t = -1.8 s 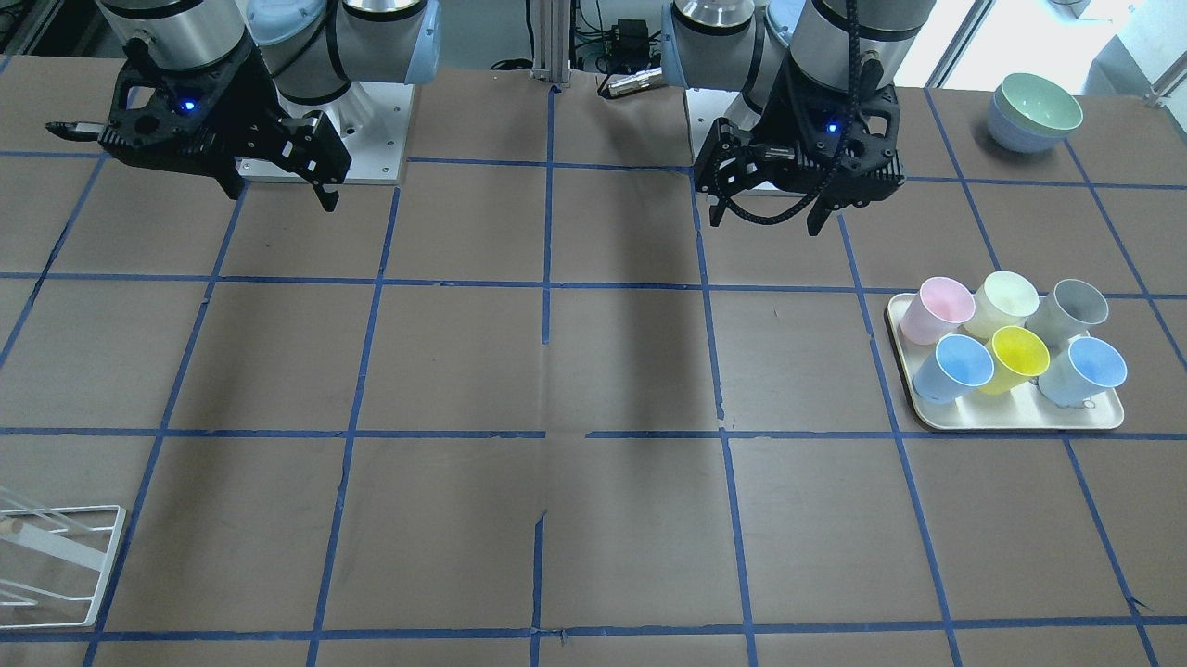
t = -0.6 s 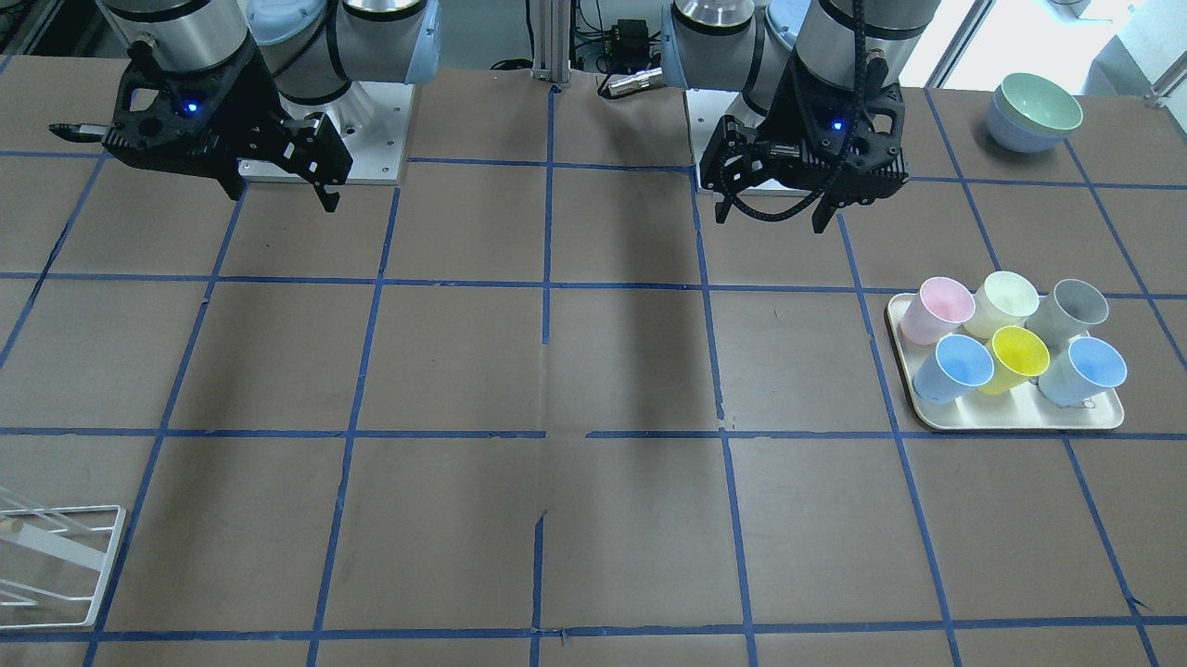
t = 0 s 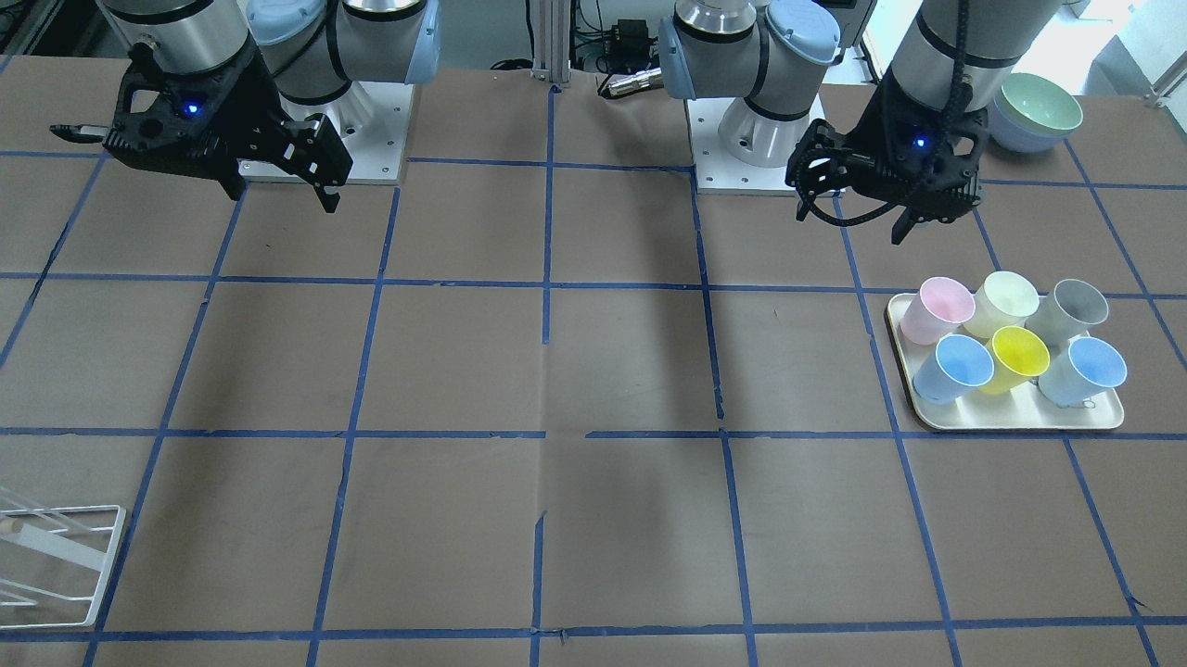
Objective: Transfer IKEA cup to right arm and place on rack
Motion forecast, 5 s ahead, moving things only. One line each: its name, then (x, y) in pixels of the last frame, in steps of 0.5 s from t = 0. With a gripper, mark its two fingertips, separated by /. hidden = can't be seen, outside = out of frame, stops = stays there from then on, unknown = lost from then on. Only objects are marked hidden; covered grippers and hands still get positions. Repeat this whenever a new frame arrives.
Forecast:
cream white cup: (1002, 304) (1002, 304) (1002, 304) (1002, 304) (1002, 304) (1002, 304) (1002, 304) (1002, 304) (1005, 283) (1008, 262) (1011, 241)
robot's left gripper: (886, 237)/(800, 216) (970, 251)/(891, 219) (1027, 276)/(954, 239) (1062, 298)/(995, 260) (1065, 323)/(1009, 280) (1068, 339)/(1014, 297) (1049, 338)/(999, 298) (1034, 333)/(1001, 306) (1021, 320)/(1020, 318) (1052, 294)/(1051, 293) (1046, 255)/(1045, 254)
robot's right gripper: (334, 207)/(250, 197) (334, 208)/(251, 198) (334, 208)/(251, 198) (329, 210)/(246, 199) (328, 212)/(244, 201) (328, 214)/(244, 203) (326, 210)/(241, 198) (323, 205)/(238, 194) (322, 206)/(237, 194) (325, 204)/(240, 193) (371, 204)/(295, 211)

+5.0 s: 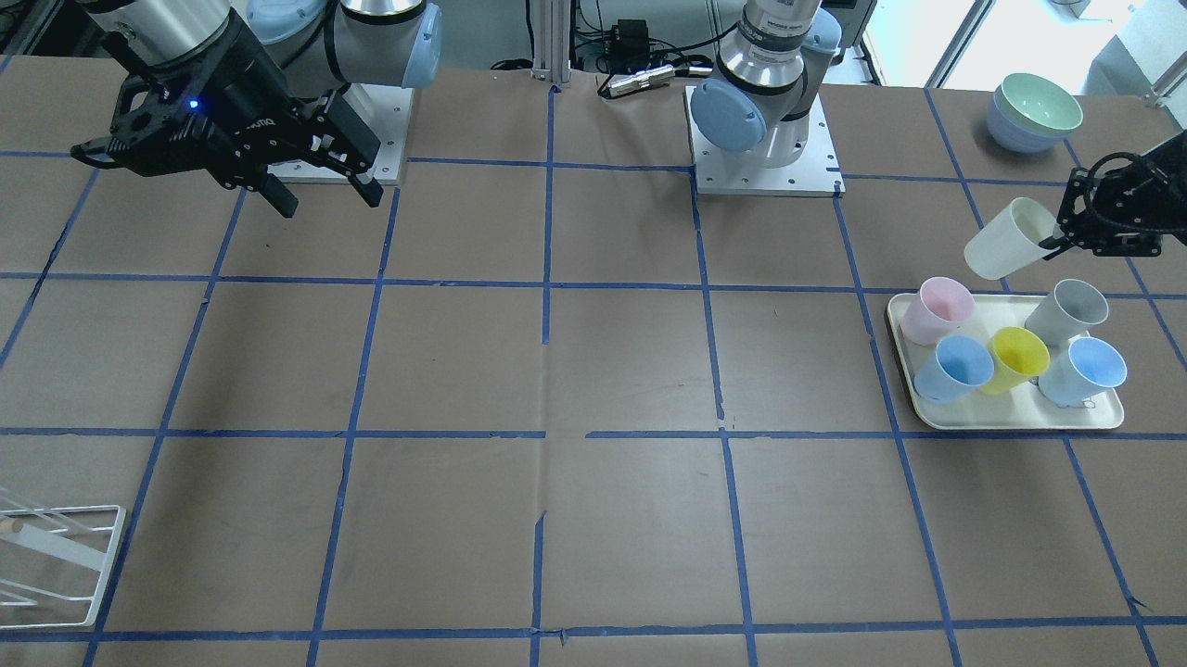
cream white cup: (1011, 239) (875, 241) (753, 207) (634, 169) (551, 142) (534, 136) (517, 129) (511, 127) (493, 134) (449, 147) (405, 160)
robot's left gripper: (1039, 254)/(1038, 253) (911, 261)/(911, 259) (756, 233)/(755, 232) (629, 204)/(629, 202) (557, 167)/(557, 165) (543, 166)/(543, 164) (534, 163)/(534, 161) (531, 164)/(531, 162) (531, 164)/(531, 162) (532, 173)/(531, 156) (547, 197)/(547, 117)
robot's right gripper: (378, 201)/(303, 211) (434, 125)/(394, 182) (431, 88)/(432, 160) (412, 114)/(432, 172) (413, 118)/(437, 168) (414, 100)/(443, 152) (439, 105)/(462, 154) (461, 107)/(479, 153) (476, 115)/(487, 150) (471, 113)/(483, 148) (405, 125)/(428, 162)

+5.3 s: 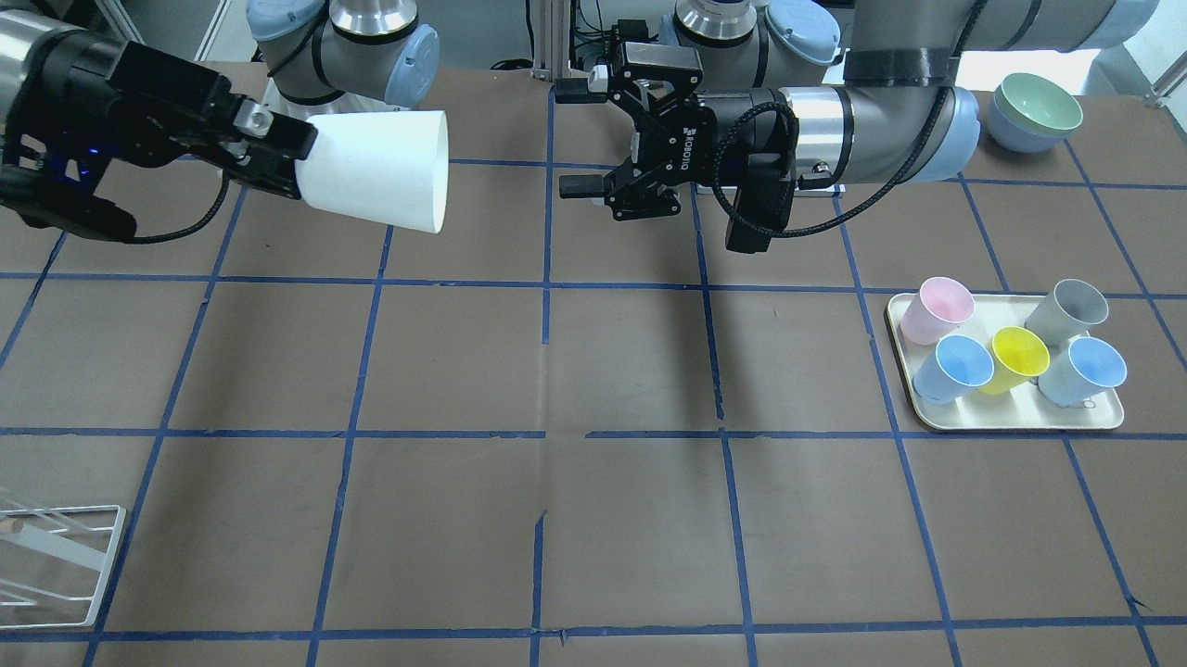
cream white cup: (377, 169) (306, 208) (236, 248) (166, 287) (97, 323) (45, 369) (10, 423) (4, 441) (5, 453) (5, 464) (11, 471)
robot's left gripper: (556, 185)/(553, 98) (628, 199)/(602, 125) (738, 239)/(677, 203) (797, 250)/(716, 244) (827, 256)/(742, 255) (837, 254)/(751, 255) (850, 247)/(762, 247) (850, 249)/(762, 248) (854, 261)/(766, 261) (850, 252)/(762, 252) (843, 251)/(757, 251)
robot's right gripper: (327, 146)/(362, 183) (251, 204)/(274, 231) (242, 244)/(221, 259) (174, 260)/(119, 275) (90, 318)/(20, 333) (27, 355)/outside (6, 396)/outside outside outside (4, 442)/outside (18, 449)/outside

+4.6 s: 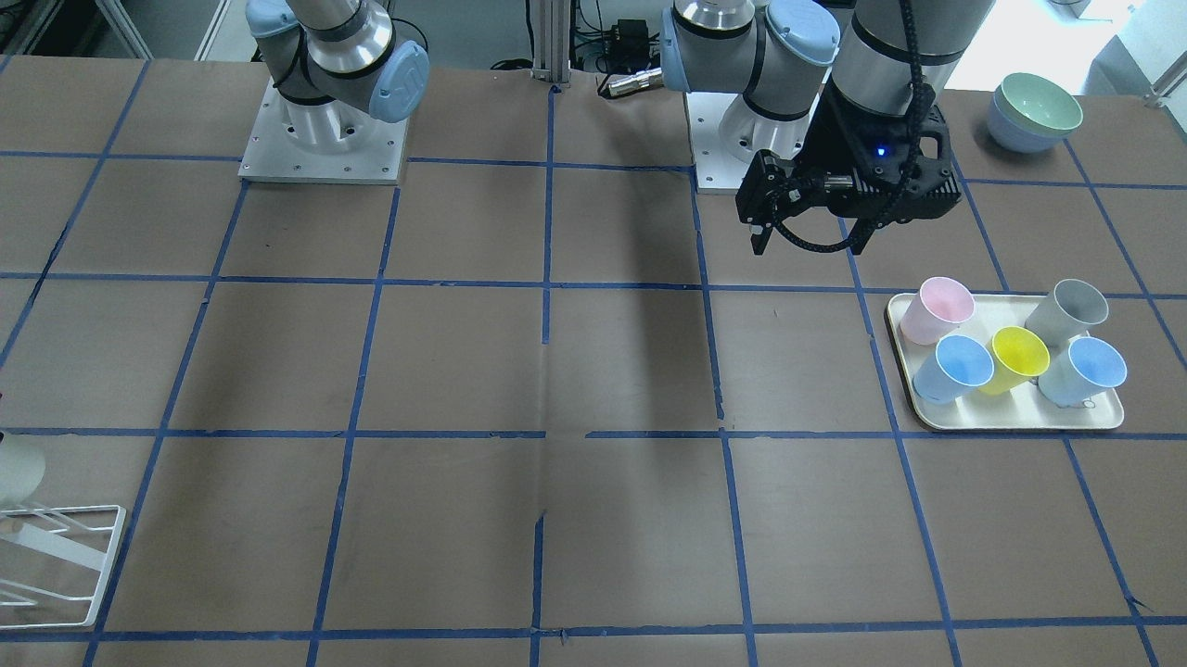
cream white cup: (6, 467) (12, 472) (19, 474) (25, 476) stops
robot's right gripper: (7, 443)/outside (20, 450)/outside (25, 454)/outside (36, 456)/outside (40, 451)/outside (39, 412)/outside (69, 282)/outside (196, 221)/(104, 215) (294, 185)/(201, 181) (331, 183)/(246, 180) (339, 183)/(256, 177)

